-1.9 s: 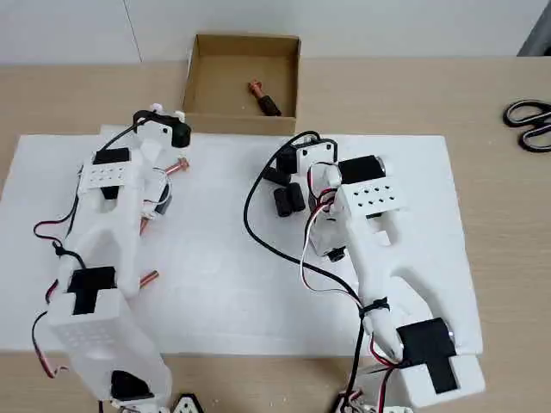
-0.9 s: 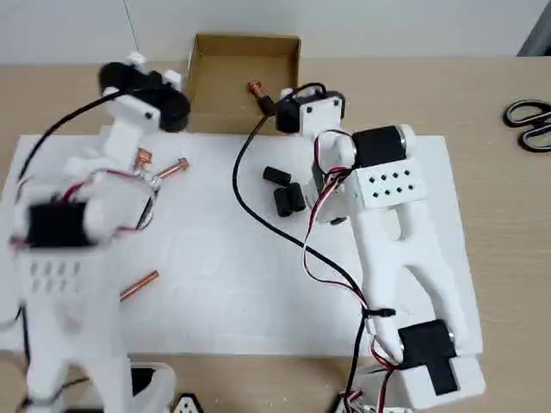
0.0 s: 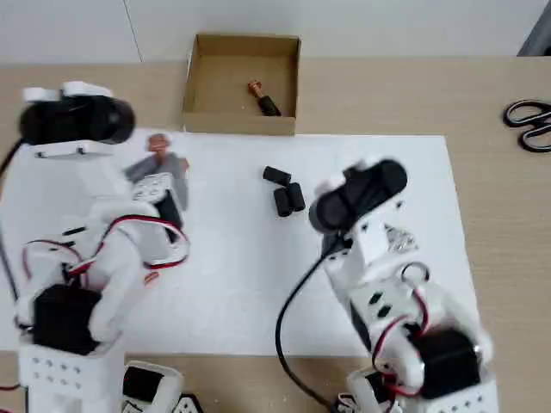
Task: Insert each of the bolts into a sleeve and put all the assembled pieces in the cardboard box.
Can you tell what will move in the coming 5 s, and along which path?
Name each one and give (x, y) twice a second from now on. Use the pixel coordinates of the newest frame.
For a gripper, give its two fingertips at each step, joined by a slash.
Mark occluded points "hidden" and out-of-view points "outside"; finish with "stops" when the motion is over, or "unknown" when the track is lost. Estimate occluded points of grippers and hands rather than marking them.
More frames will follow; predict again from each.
copper bolt: (159, 158) (210, 171) (233, 174) (255, 176) (278, 178) (279, 182) (282, 198) (282, 214) (281, 223) (283, 236) (304, 230)
black sleeve: (332, 242) (331, 248) (318, 247) (304, 246) (290, 245) (291, 245) (290, 245) (289, 245) (287, 244) (285, 244) (305, 239)
left gripper: (153, 157)/(171, 155) (203, 169)/(220, 169) (226, 170)/(242, 171) (248, 171)/(265, 173) (270, 172)/(288, 175) (272, 176)/(290, 177) (275, 192)/(292, 194) (274, 209)/(293, 211) (272, 217)/(292, 223) (271, 225)/(302, 257) (177, 203)/(231, 200)
right gripper: (324, 244)/(343, 238) (319, 250)/(342, 245) (306, 252)/(328, 245) (293, 253)/(314, 244) (280, 255)/(300, 244) (281, 254)/(301, 243) (281, 254)/(301, 243) (280, 253)/(299, 242) (278, 252)/(298, 241) (276, 251)/(296, 240) (293, 235)/(315, 232)

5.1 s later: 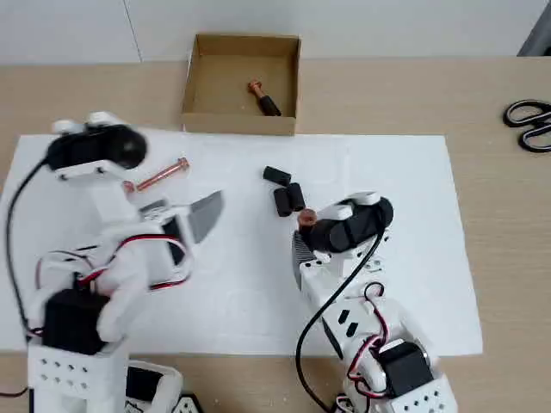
copper bolt: (307, 229) (312, 143) (280, 55) (278, 71) hidden hidden (287, 96) stops
black sleeve: (307, 238) (312, 151) (283, 62) (280, 79) hidden hidden (287, 106) (287, 106) hidden hidden hidden
black sleeve: (282, 202) (282, 202) (282, 202) (282, 202) (282, 202) (282, 202) (282, 202) (282, 202) (282, 203) (275, 204) (234, 210)
left gripper: (164, 200)/(221, 192) (109, 224)/(172, 209) (62, 242)/(125, 219) (65, 247)/(128, 226) stops
right gripper: (295, 232)/(318, 231) (300, 147)/(322, 144) (273, 64)/(292, 59) (271, 82)/(290, 77) (275, 79)/(313, 74) (291, 77)/(341, 71) (306, 82)/(362, 77) (292, 128)/(338, 122) (283, 164)/(324, 157) (278, 192)/(314, 185) (281, 198)/(309, 191)

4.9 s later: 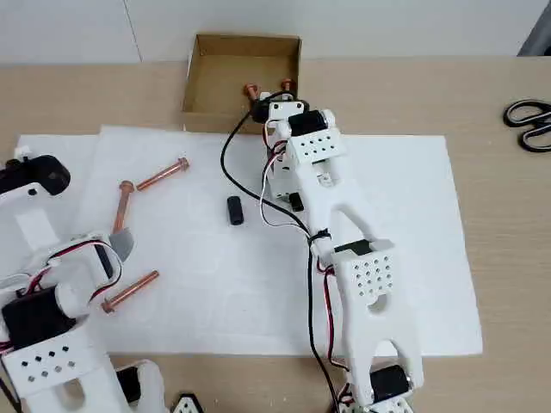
black sleeve: (294, 198) (295, 198) (302, 197) (310, 179) (314, 151) hidden hidden hidden hidden hidden hidden
left gripper: (65, 248)/(128, 227) (67, 250)/(131, 231) (63, 245)/(127, 226) (54, 237)/(119, 219) (47, 250)/(115, 232) (50, 301)/(126, 281) (51, 321)/(131, 301) stops
right gripper: (281, 198)/(310, 191) (286, 198)/(304, 193) (293, 197)/(311, 192) (300, 178)/(319, 174) (307, 154)/(326, 149) (313, 159)/(333, 155) stops

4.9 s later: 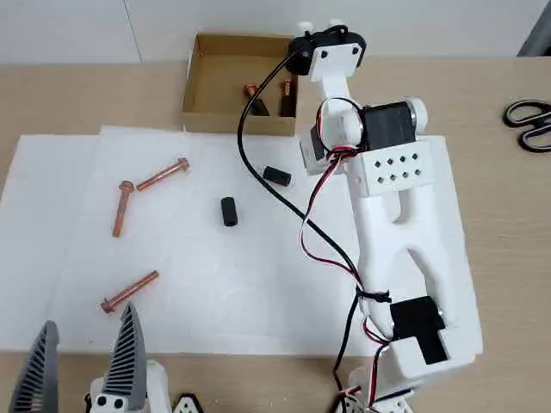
left gripper: (51, 321)/(131, 302) (51, 321)/(131, 302) (51, 321)/(131, 302) (51, 321)/(131, 302) (32, 332)/(120, 310) (4, 321)/(103, 297) (12, 266)/(105, 246) (30, 227)/(113, 213) (48, 187)/(121, 179) (55, 192)/(124, 183) (65, 206)/(125, 198)

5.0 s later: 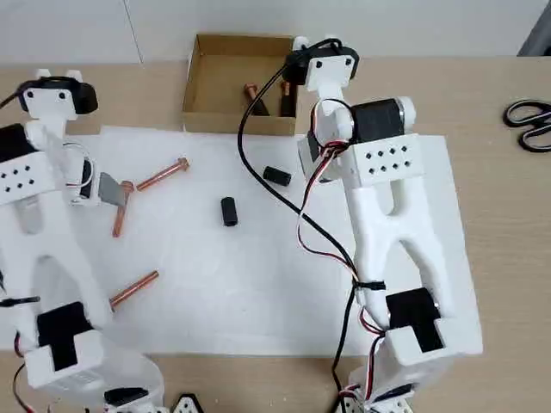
left gripper: (65, 206)/(125, 198) (27, 142)/(93, 130) (32, 124)/(77, 113) (54, 148)/(88, 140) (79, 191)/(114, 186) (100, 222)/(134, 219) (100, 209)/(133, 205) (102, 204)/(134, 200) (108, 198)/(132, 196) (116, 192)/(131, 192) (121, 191)/(133, 192)

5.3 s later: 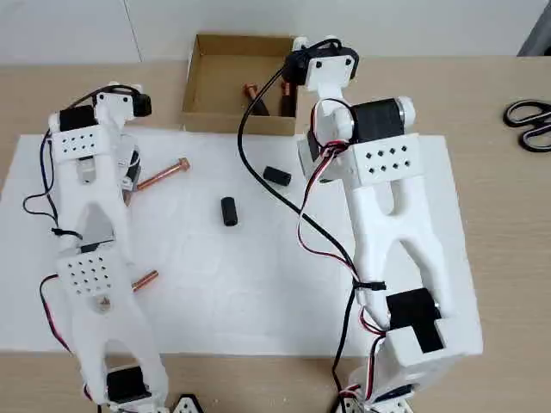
black sleeve: (325, 169) (325, 169) (325, 169) (325, 169) (325, 169) (325, 169) (325, 169) (325, 169) (327, 167) (342, 160) (353, 154)
copper bolt: (123, 208) (121, 207) (120, 207) (120, 207) (120, 207) (120, 207) (120, 207) (120, 207) (117, 208) (99, 209) (84, 211)
left gripper: (121, 191)/(133, 192) (118, 178)/(129, 179) (114, 185)/(129, 186) (110, 200)/(137, 199) (107, 201)/(135, 198) (108, 201)/(135, 200) (107, 201)/(132, 200) (110, 201)/(132, 200) (112, 198)/(126, 199) (93, 194)/(107, 194) (78, 191)/(91, 191)
right gripper: (314, 168)/(334, 163) (314, 168)/(334, 163) (314, 168)/(334, 163) (314, 168)/(334, 163) (314, 168)/(334, 163) (314, 168)/(334, 163) (314, 168)/(334, 163) (314, 168)/(334, 163) (317, 167)/(337, 163) (330, 164)/(353, 159) (340, 161)/(365, 157)

